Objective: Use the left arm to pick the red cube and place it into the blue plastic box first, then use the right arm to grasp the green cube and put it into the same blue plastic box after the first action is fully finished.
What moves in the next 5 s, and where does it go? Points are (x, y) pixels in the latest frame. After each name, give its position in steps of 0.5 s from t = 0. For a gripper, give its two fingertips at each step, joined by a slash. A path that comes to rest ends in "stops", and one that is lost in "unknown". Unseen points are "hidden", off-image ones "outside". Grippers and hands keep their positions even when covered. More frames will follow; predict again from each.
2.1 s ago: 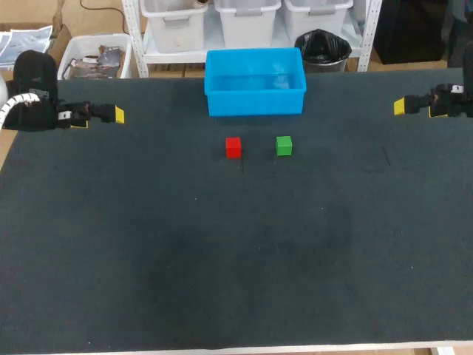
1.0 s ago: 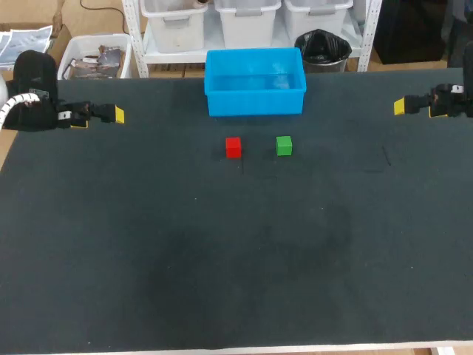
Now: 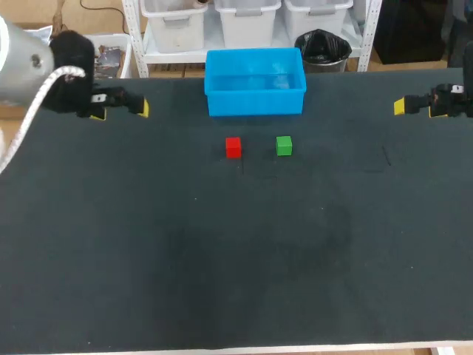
robot's left gripper: (102, 116)/(142, 113) (121, 114)/(165, 110) (146, 114)/(193, 115) (168, 113)/(215, 112) (183, 116)/(228, 112) (194, 117)/(239, 114) (197, 116)/(242, 114) (196, 117)/(241, 116) (200, 123)/(244, 121) (202, 139)/(244, 138) (209, 148)/(250, 147)

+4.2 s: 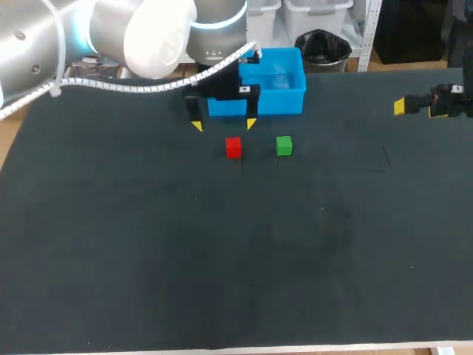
red cube: (234, 147) (234, 147) (234, 147) (234, 147) (234, 147) (229, 146) (224, 124) (221, 101) (225, 80) (230, 58) (233, 49)
robot's left gripper: (200, 127)/(244, 126) (206, 144)/(248, 142) (210, 150)/(251, 148) (211, 152)/(250, 152) (211, 152)/(247, 153) (219, 151)/(233, 151) (212, 123)/(226, 124) (211, 105)/(226, 105) (215, 80)/(230, 77) (217, 61)/(231, 56) (229, 50)/(242, 45)

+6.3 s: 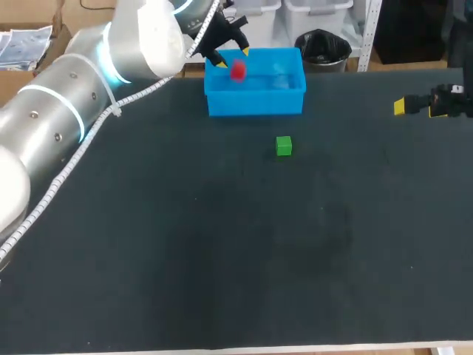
robot's left gripper: (225, 65)/(242, 55) (214, 57)/(248, 40) (198, 55)/(233, 41) (183, 53)/(219, 44) (169, 68)/(200, 65) (150, 92)/(174, 98) (143, 101)/(163, 107) (140, 100)/(160, 107) stops
robot's right gripper: (396, 109)/(430, 112) (396, 109)/(430, 112) (396, 109)/(430, 112) (396, 109)/(430, 112) (396, 109)/(430, 112) (396, 109)/(430, 112) (396, 109)/(430, 112) (396, 109)/(430, 112) (396, 109)/(430, 112) (377, 117)/(410, 116) (338, 90)/(375, 90)

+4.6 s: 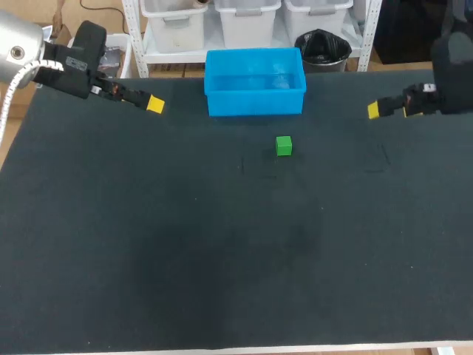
robot's right gripper: (371, 113)/(405, 112) (328, 86)/(366, 86) (298, 79)/(339, 78) (284, 80)/(328, 77) (270, 84)/(314, 81) (264, 93)/(307, 88) (261, 111)/(303, 106) (265, 127)/(306, 124) (266, 138)/(306, 133) (262, 144)/(301, 139) (261, 147)/(300, 143)

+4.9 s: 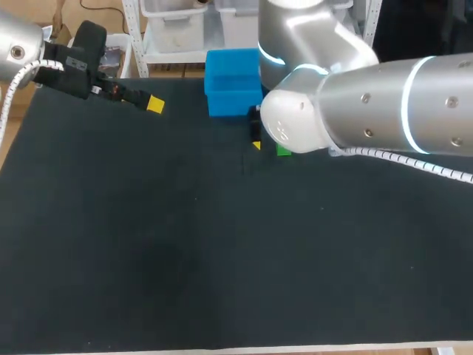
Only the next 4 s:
green cube: (284, 146) (284, 146) (285, 142) (288, 131) (293, 96) (290, 60) (286, 41) (279, 33) (276, 32)
robot's right gripper: (262, 146)/(300, 141) (261, 151)/(300, 147) (278, 150)/(292, 149) (281, 135)/(294, 134) (285, 97)/(299, 96) (279, 62)/(292, 60) (277, 43)/(289, 42) (269, 33)/(279, 32) (267, 34)/(276, 33)

